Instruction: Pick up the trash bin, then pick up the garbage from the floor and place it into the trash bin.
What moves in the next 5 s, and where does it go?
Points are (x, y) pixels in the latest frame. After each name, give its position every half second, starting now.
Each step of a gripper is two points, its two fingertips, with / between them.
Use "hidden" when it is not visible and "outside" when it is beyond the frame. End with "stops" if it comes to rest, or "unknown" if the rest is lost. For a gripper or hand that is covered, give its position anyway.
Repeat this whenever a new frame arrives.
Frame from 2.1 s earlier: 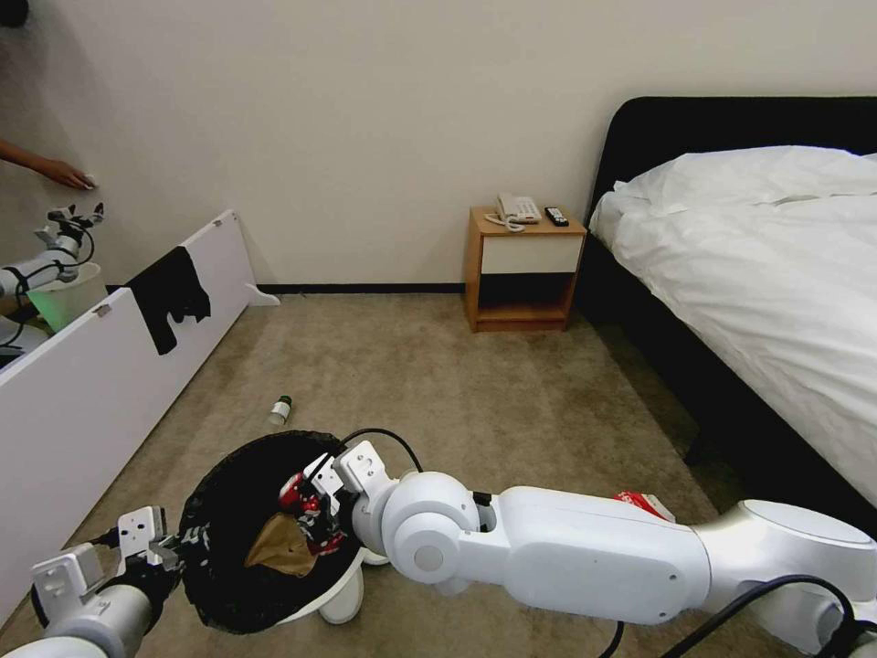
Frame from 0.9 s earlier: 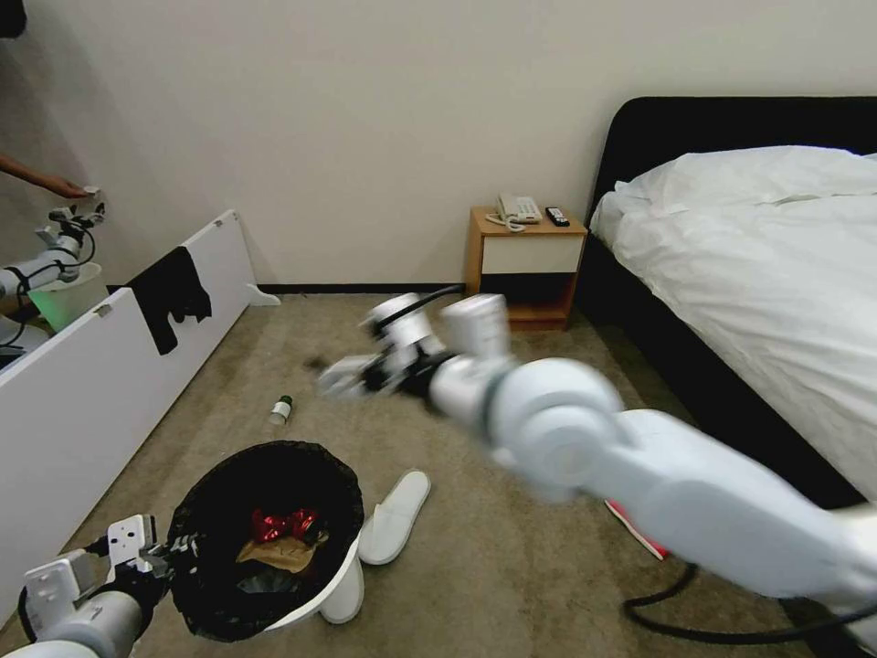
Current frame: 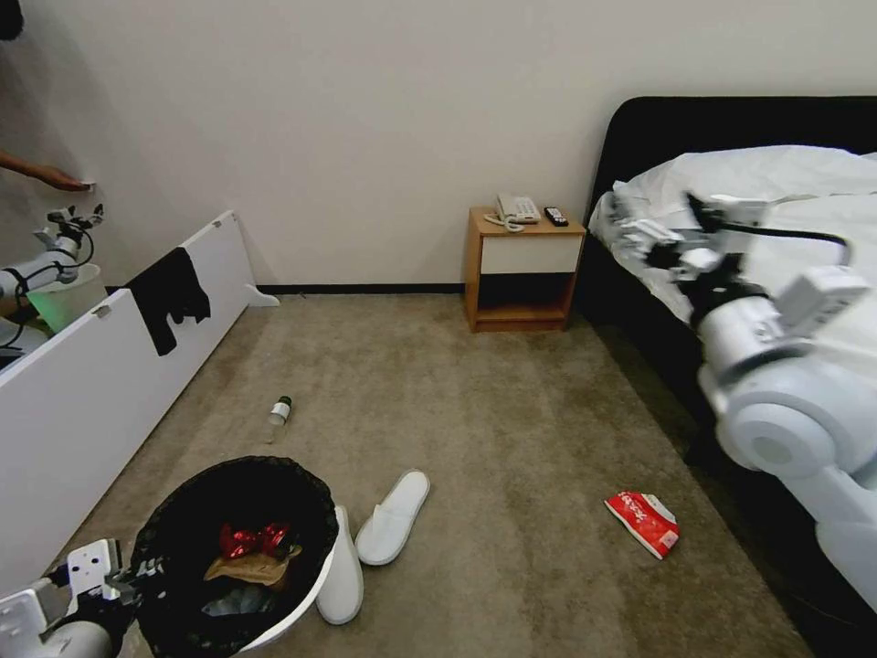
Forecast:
white trash bin with black liner: (236, 559) (203, 572) (208, 573) (214, 574) (219, 574) (223, 574) stops
crumpled shiny red wrapper: (256, 541) (225, 554) (232, 554) (239, 555) (246, 555) (250, 553) stops
robot's left gripper: (157, 554)/(159, 553) (122, 576)/(124, 576) (137, 578)/(139, 577) (140, 583)/(141, 582) (139, 579)/(141, 578) (146, 574)/(148, 573) stops
robot's right gripper: (705, 198)/(628, 196) (812, 246)/(720, 242) (836, 272)/(737, 268) (834, 307)/(737, 299) (869, 340)/(768, 330) outside/(809, 454) outside/(793, 552) (786, 549)/(718, 553) (755, 543)/(694, 549) (720, 533)/(665, 541) (705, 533)/(653, 542)

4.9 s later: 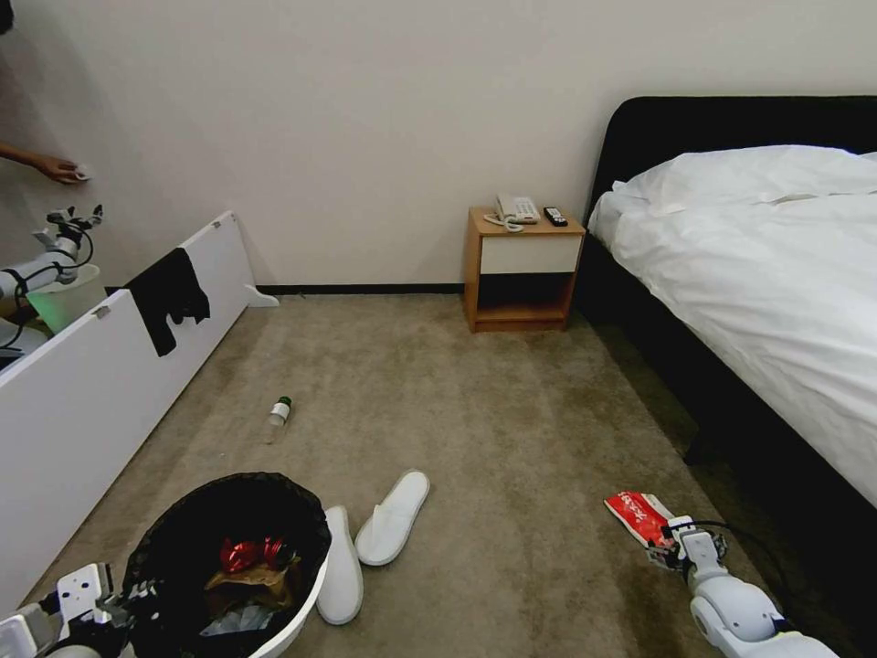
robot's right gripper: (708, 532)/(656, 541) (712, 550)/(661, 557) (703, 538)/(652, 542) (692, 535)/(643, 537) (673, 532)/(625, 532) (667, 530)/(618, 525) (664, 530)/(616, 521) (666, 528)/(618, 518) (674, 522)/(625, 516) (675, 524)/(626, 519) (667, 532)/(619, 528)

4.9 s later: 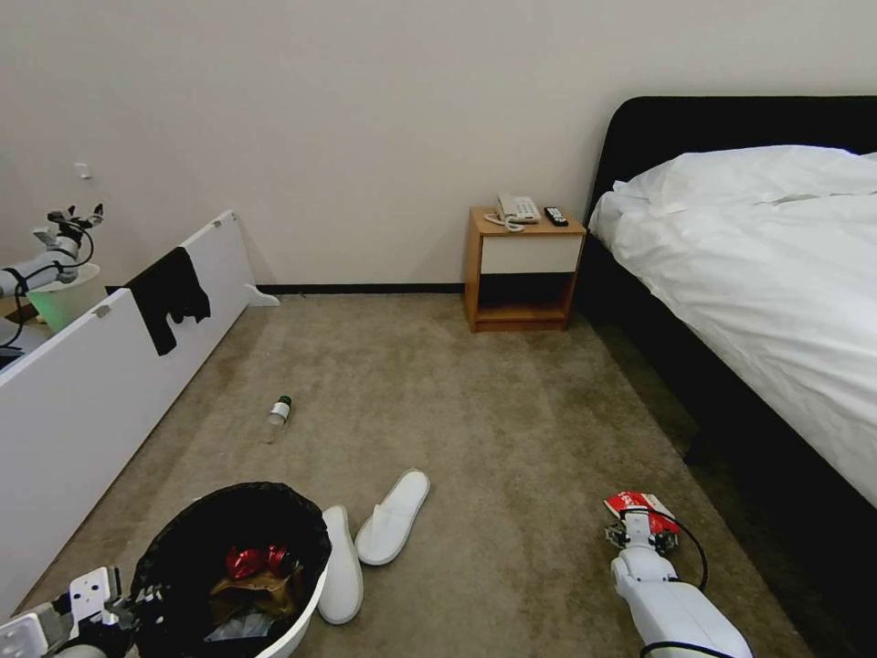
white trash bin with black liner: (232, 585) (234, 583) (241, 572) (240, 562) (247, 558) (252, 558) (250, 559) stops
crumpled shiny red wrapper: (259, 563) (263, 559) (269, 547) (267, 537) (273, 532) (279, 531) (278, 532) (276, 533) stops
white slipper: (338, 565) (338, 565) (338, 565) (338, 565) (338, 565) (338, 565) (338, 565) (338, 565) (340, 564) (348, 561) (360, 558)
white slipper: (393, 518) (393, 518) (393, 518) (393, 518) (393, 518) (393, 518) (393, 518) (393, 518) (395, 518) (403, 517) (415, 517)
robot's left gripper: (159, 582)/(161, 581) (164, 576)/(166, 575) (168, 568)/(170, 567) (166, 556)/(167, 555) (172, 551)/(174, 550) (176, 549)/(178, 549) (174, 553)/(175, 552) stops
robot's right gripper: (668, 530)/(620, 526) (696, 513)/(644, 500) (705, 380)/(645, 367) outside/(791, 247) outside/(774, 339) (783, 406)/(687, 403) (747, 412)/(658, 413) (738, 414)/(652, 415) (731, 406)/(646, 407) stops

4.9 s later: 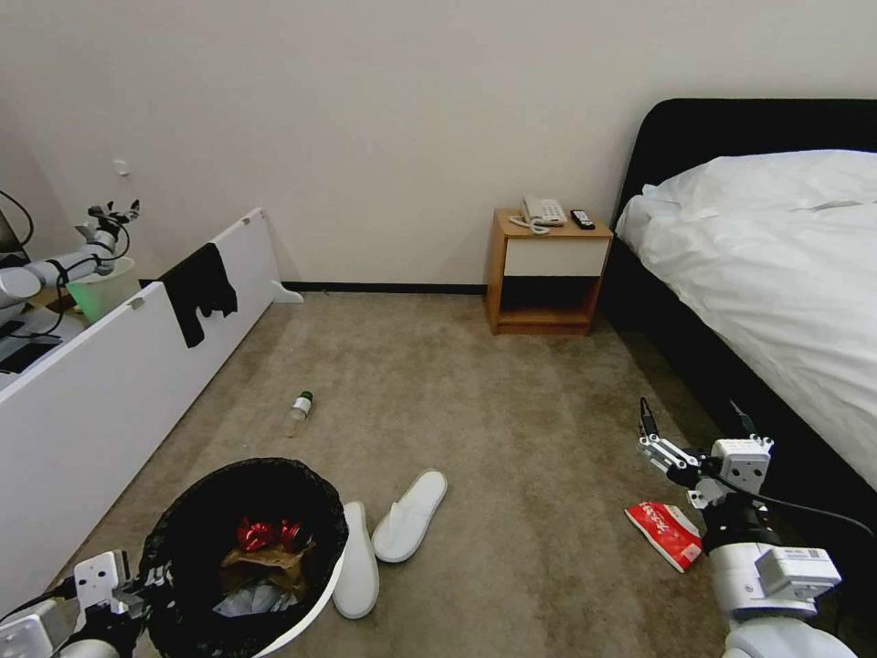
white slipper: (355, 559) (379, 555) (406, 550) (441, 549) (448, 548) (448, 548) (451, 548) (460, 549) stops
white slipper: (410, 517) (435, 517) (464, 517) (503, 523) (511, 524) (511, 524) (514, 524) (524, 526) stops
robot's right gripper: (729, 405)/(645, 405) (728, 406)/(645, 406) (729, 407)/(645, 406) (728, 405)/(645, 404) (723, 402)/(642, 401) (721, 403)/(640, 402) (721, 403)/(640, 402) (722, 401)/(641, 402) (713, 396)/(634, 398) (682, 433)/(617, 426) (624, 514)/(570, 501)

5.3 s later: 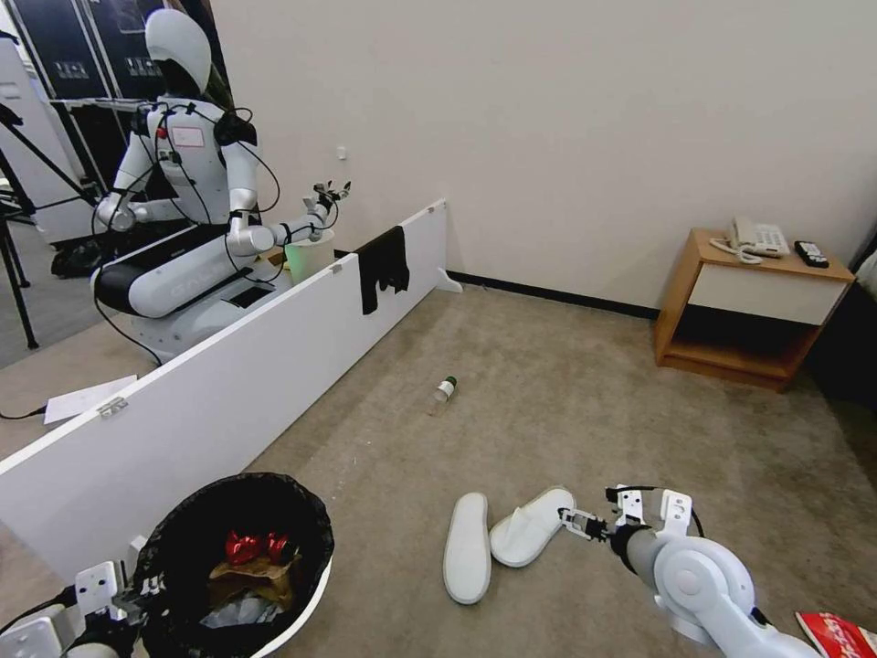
white trash bin with black liner: (233, 572) (235, 575) (234, 575) (231, 575) (230, 577) (229, 577) (229, 577) (227, 579) (227, 580) (233, 580) (258, 561)
crumpled shiny red wrapper: (259, 548) (261, 552) (259, 555) (257, 554) (255, 555) (254, 557) (254, 557) (252, 559) (254, 561) (259, 562) (286, 541)
white slipper: (466, 550) (466, 550) (466, 550) (466, 550) (466, 550) (466, 550) (466, 550) (466, 550) (471, 550) (475, 526) (485, 404)
robot's left gripper: (159, 569)/(161, 568) (162, 572)/(164, 571) (160, 574)/(162, 574) (157, 575)/(159, 574) (157, 576)/(159, 576) (156, 576)/(158, 576) (155, 577)/(157, 576) (155, 580)/(156, 579) (155, 581)/(157, 580) (159, 583)/(160, 582) (188, 561)/(190, 560)
robot's right gripper: (612, 529)/(561, 512) (571, 550)/(524, 534) (521, 562)/(477, 545) (503, 557)/(461, 541) (509, 565)/(468, 550) (498, 568)/(459, 556) (486, 567)/(448, 556) (483, 563)/(455, 555) (476, 563)/(470, 562) (473, 546)/(471, 546) (482, 421)/(480, 421)

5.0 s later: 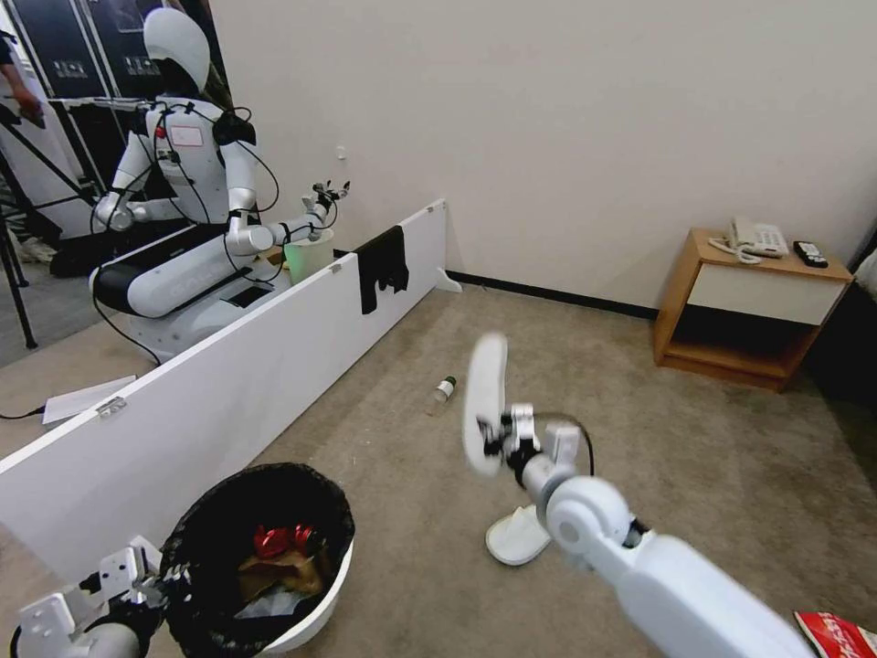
white trash bin with black liner: (258, 561) (269, 537) (271, 533) (270, 532) (271, 529) (271, 526) (271, 526) (271, 527) stops
crumpled shiny red wrapper: (286, 541) (303, 515) (307, 511) stops
white slipper: (485, 404) (440, 310) (267, 276) (225, 356) (231, 401) (237, 446) (234, 468) (239, 485) (254, 506) (263, 522) (264, 528)
robot's left gripper: (188, 561)/(190, 560) (201, 531)/(203, 530) (204, 525)/(205, 525) (204, 521)/(205, 521) (200, 517)/(201, 516) (201, 515)/(202, 515) (202, 514)/(204, 513) (203, 514)/(205, 514) (203, 517)/(205, 516) (201, 520)/(203, 520) (197, 523)/(199, 522)
robot's right gripper: (482, 421)/(480, 421) (426, 331)/(424, 332) (269, 329)/(266, 330) (233, 391)/(230, 393) (281, 456)/(279, 458) (276, 489)/(274, 491) (250, 502)/(247, 505) (278, 484)/(248, 519) (296, 465)/(244, 523) (311, 423)/(256, 475) (353, 302)/(290, 335)

